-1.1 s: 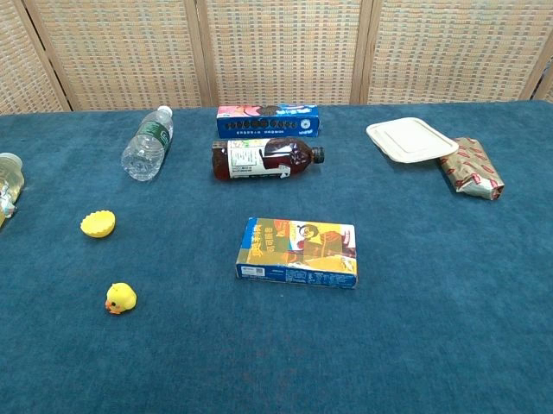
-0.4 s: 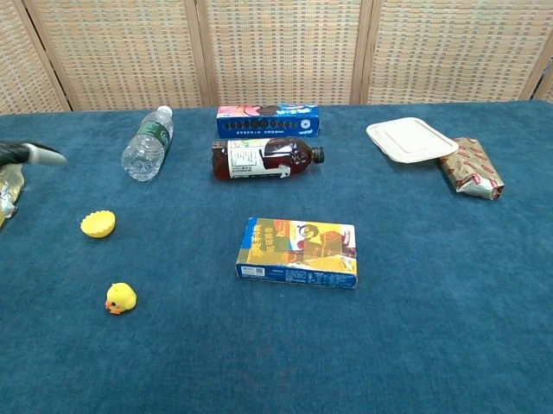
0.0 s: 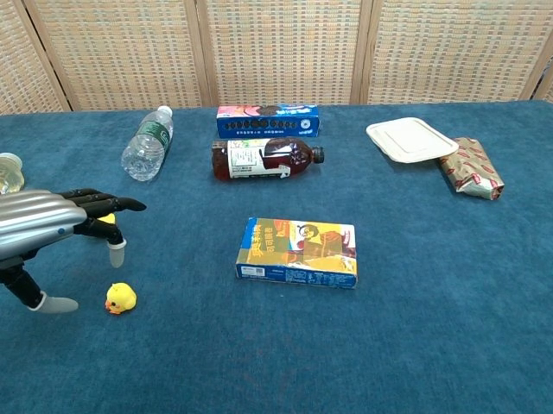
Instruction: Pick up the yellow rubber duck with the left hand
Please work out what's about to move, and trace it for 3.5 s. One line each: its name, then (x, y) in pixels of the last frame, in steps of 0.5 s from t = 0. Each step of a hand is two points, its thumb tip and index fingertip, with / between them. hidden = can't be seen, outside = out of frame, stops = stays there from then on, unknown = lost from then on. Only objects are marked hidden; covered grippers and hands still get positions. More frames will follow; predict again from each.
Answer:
yellow rubber duck: (121, 298) (121, 298) (121, 295) (106, 213) (92, 206) (93, 215) (99, 219) (98, 220)
left robot hand: (76, 305)/(117, 265) (95, 310)/(132, 276) (107, 306)/(131, 281) (97, 223)/(112, 201) (85, 214)/(97, 196) (87, 223)/(100, 202) (86, 221)/(110, 181) (69, 208)/(99, 128)

